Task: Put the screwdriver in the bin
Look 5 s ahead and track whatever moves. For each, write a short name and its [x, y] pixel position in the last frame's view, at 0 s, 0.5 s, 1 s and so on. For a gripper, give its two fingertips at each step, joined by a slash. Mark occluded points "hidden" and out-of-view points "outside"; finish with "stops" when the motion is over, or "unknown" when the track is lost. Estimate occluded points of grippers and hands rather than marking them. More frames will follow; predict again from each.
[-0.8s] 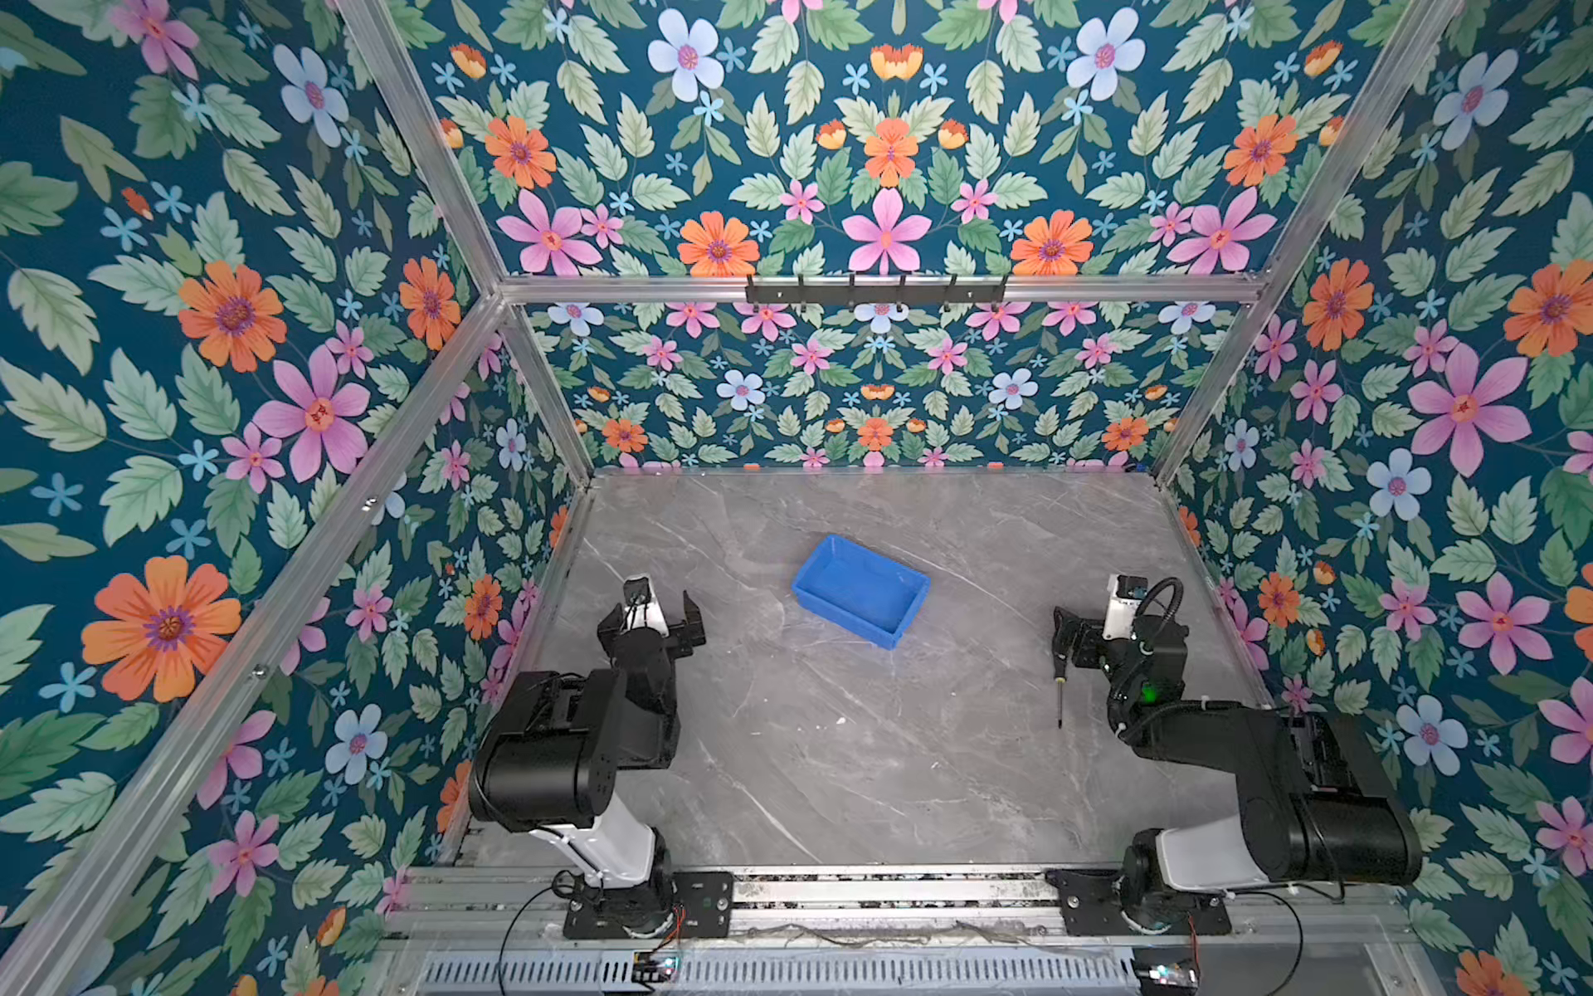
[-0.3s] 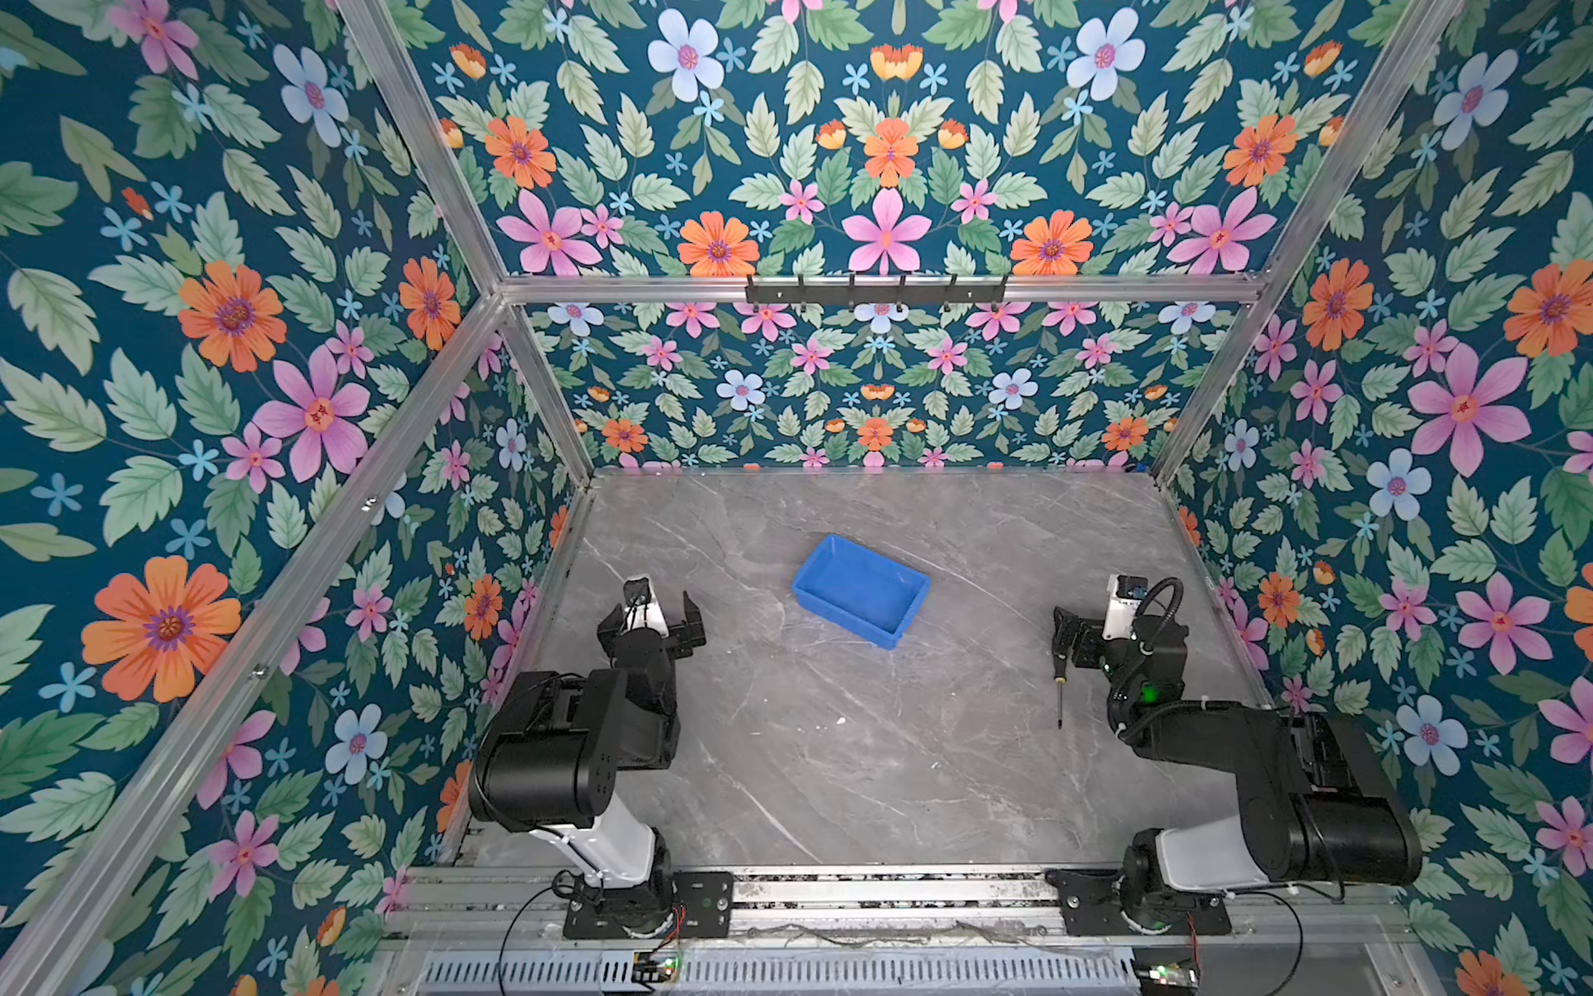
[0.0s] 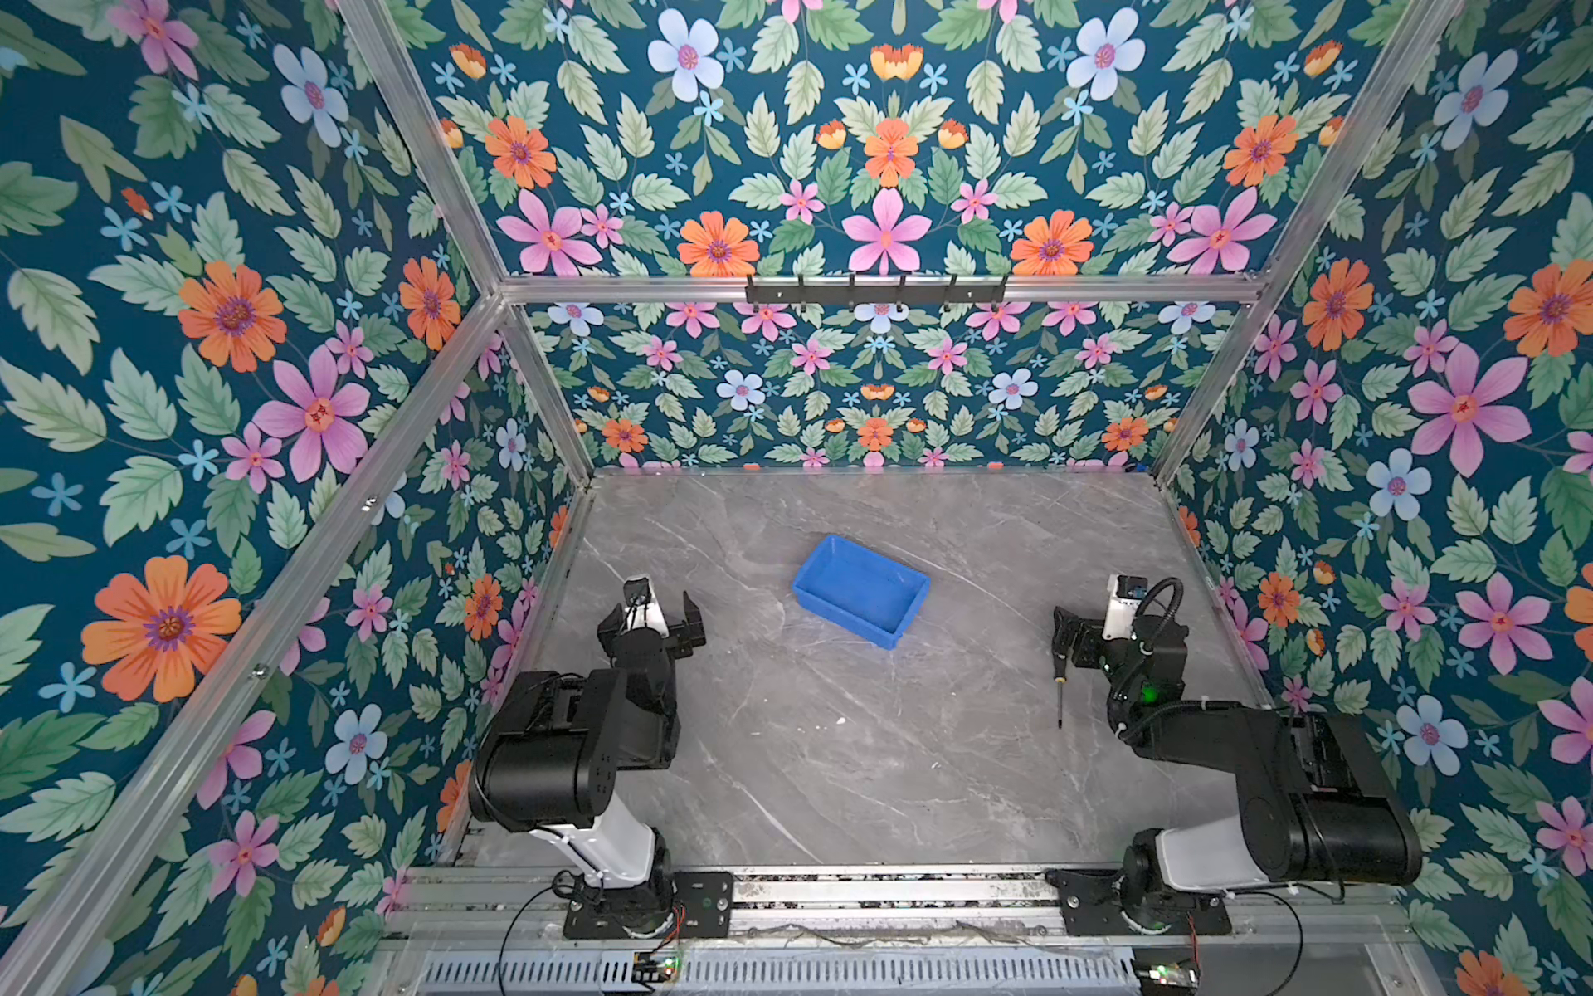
black and yellow screwdriver: [1060, 670] [1060, 670] [1060, 670] [1060, 670] [1060, 670] [1060, 670] [1060, 670] [1058, 668] [1040, 641] [954, 586] [921, 575]
left gripper: [617, 603]/[687, 590] [639, 585]/[712, 580] [677, 567]/[749, 577] [771, 574]/[826, 615] [844, 594]/[883, 654] [873, 619]/[902, 683] [891, 635]/[913, 700] [889, 631]/[912, 694] [869, 594]/[907, 649] [872, 581]/[919, 599] [884, 579]/[920, 591]
right gripper: [1053, 650]/[1055, 608] [1057, 642]/[1061, 601] [1065, 634]/[1069, 594] [1062, 646]/[1075, 614] [1050, 660]/[1076, 641] [1047, 660]/[1079, 657] [1049, 660]/[1074, 666] [1048, 658]/[1068, 663] [1034, 632]/[1048, 623] [969, 610]/[977, 591] [939, 602]/[948, 585]

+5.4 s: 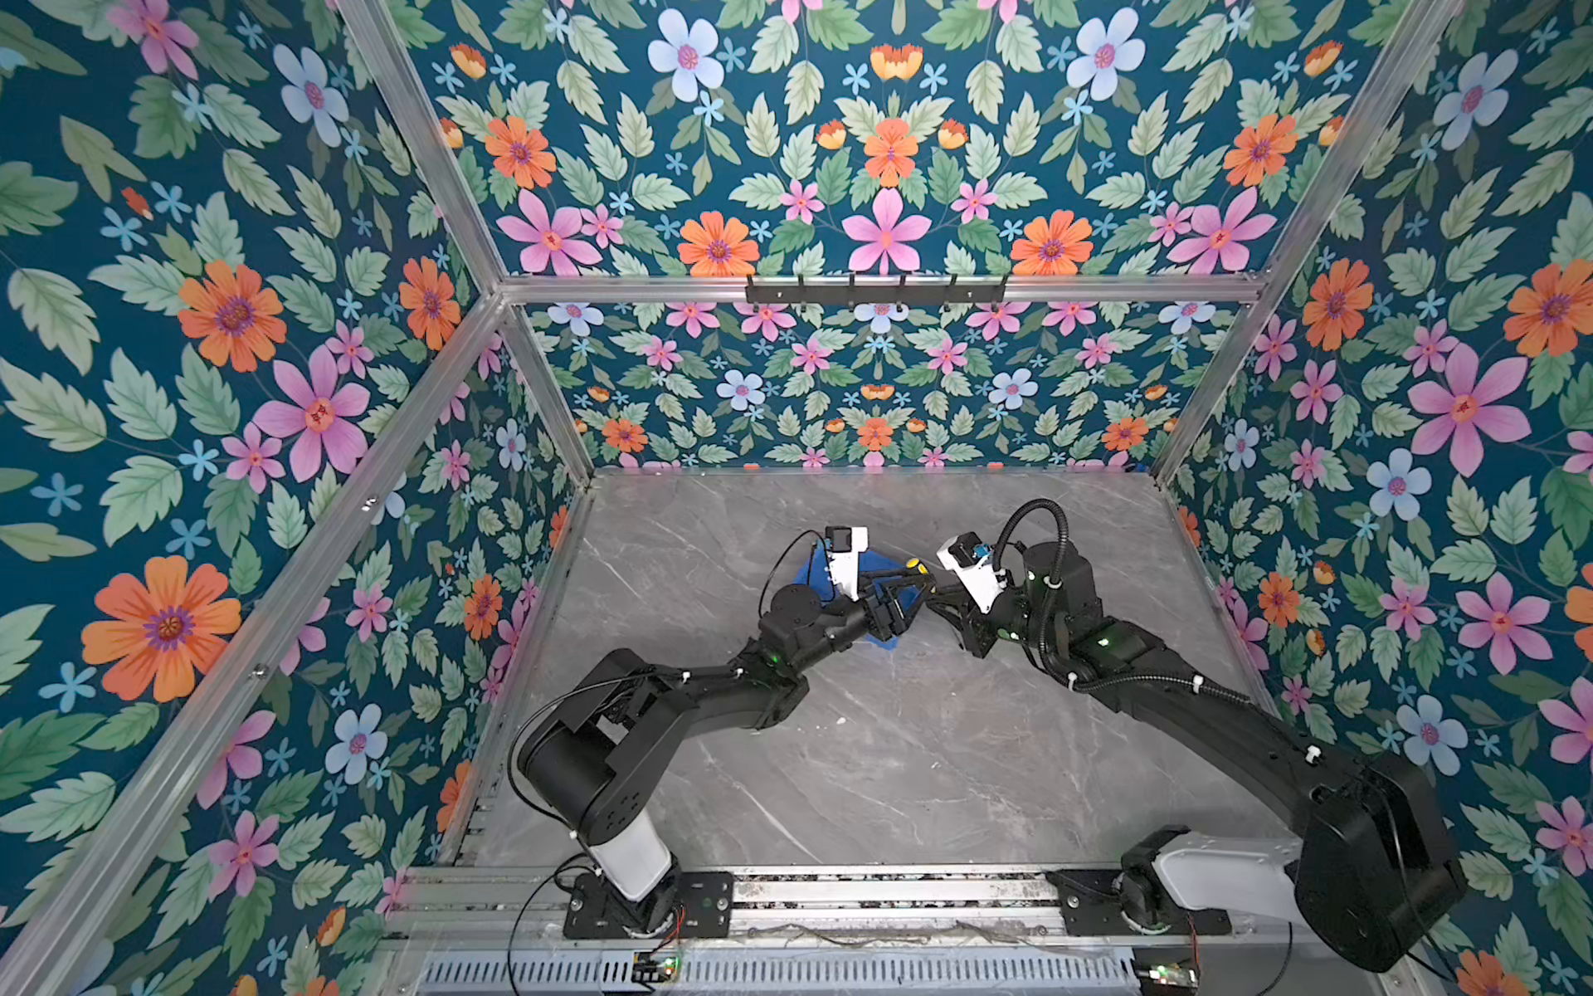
black and yellow screwdriver: [904, 573] [898, 571] [882, 564] [866, 568] [859, 584] stops
left gripper: [894, 578]/[919, 590] [902, 571]/[915, 579] [878, 552]/[892, 559] [853, 555]/[870, 555] [845, 578]/[862, 569] [837, 590]/[863, 570] [830, 586]/[865, 556] [774, 585]/[821, 561] [676, 597]/[741, 585] [628, 612]/[698, 604] [625, 607]/[694, 598]
right gripper: [923, 598]/[933, 583] [918, 601]/[941, 580] [919, 619]/[960, 596] [920, 635]/[973, 615] [919, 637]/[972, 618] [920, 637]/[973, 618] [934, 624]/[985, 602] [978, 625]/[1013, 597] [1039, 648]/[1050, 613] [1058, 657]/[1059, 616] [1055, 653]/[1057, 611]

